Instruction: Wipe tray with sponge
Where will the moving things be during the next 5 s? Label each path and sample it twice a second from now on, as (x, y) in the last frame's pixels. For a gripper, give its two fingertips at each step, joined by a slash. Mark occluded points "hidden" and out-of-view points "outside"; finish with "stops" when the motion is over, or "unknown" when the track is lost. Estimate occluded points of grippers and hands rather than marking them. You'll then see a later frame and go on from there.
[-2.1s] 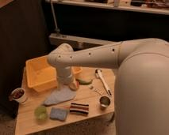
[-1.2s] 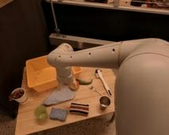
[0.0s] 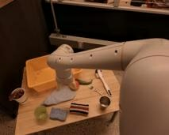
blue-gray sponge: (59, 114) (59, 114) (59, 114) (59, 114) (59, 114) (59, 114) (59, 114) (60, 113) (64, 109) (66, 90) (65, 67)
robot's right gripper: (58, 88)/(74, 86) (57, 89)/(73, 85) (60, 93)/(73, 82) (58, 96)/(70, 85) (54, 112)/(61, 97) (53, 117)/(58, 101) (53, 120)/(57, 104) (53, 118)/(56, 109) (59, 107)/(59, 106) (62, 87)/(63, 86) (64, 62)/(65, 62)

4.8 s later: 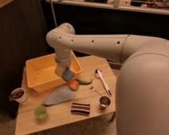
blue-gray sponge: (67, 74) (62, 56) (59, 58) (63, 69) (63, 70) (51, 69) (50, 74) (57, 70) (67, 63) (58, 65) (52, 70)
robot's right gripper: (63, 70)/(64, 69) (60, 53)/(60, 52) (57, 55)/(58, 54) (60, 65)/(61, 65) (61, 68)/(62, 67) (50, 67)/(51, 66) (45, 73)/(46, 72) (57, 70)/(57, 69) (66, 63)/(66, 62) (57, 62)/(58, 62) (48, 69)/(48, 69)

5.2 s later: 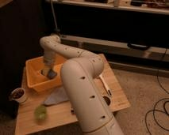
blue-gray sponge: (50, 74) (63, 73) (71, 69) (65, 67) (56, 67) (57, 69) (60, 71) (62, 70) (58, 68) (54, 70) (50, 76)
robot's right gripper: (47, 71)/(48, 70) (60, 70)/(61, 70) (71, 66)/(71, 65) (63, 64)/(63, 63) (48, 64)/(49, 63) (46, 66)/(46, 65) (57, 68)/(58, 67) (63, 68)/(63, 67) (55, 65)/(56, 64) (51, 65)/(52, 65) (45, 72)/(45, 71)

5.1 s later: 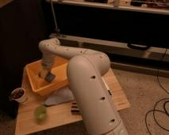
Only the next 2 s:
blue-gray sponge: (49, 77) (54, 78) (66, 72) (66, 66) (54, 65)
robot's right gripper: (45, 74)/(45, 73) (49, 77)/(49, 76) (63, 69)/(64, 69) (64, 63)/(65, 63) (52, 62)/(52, 62)

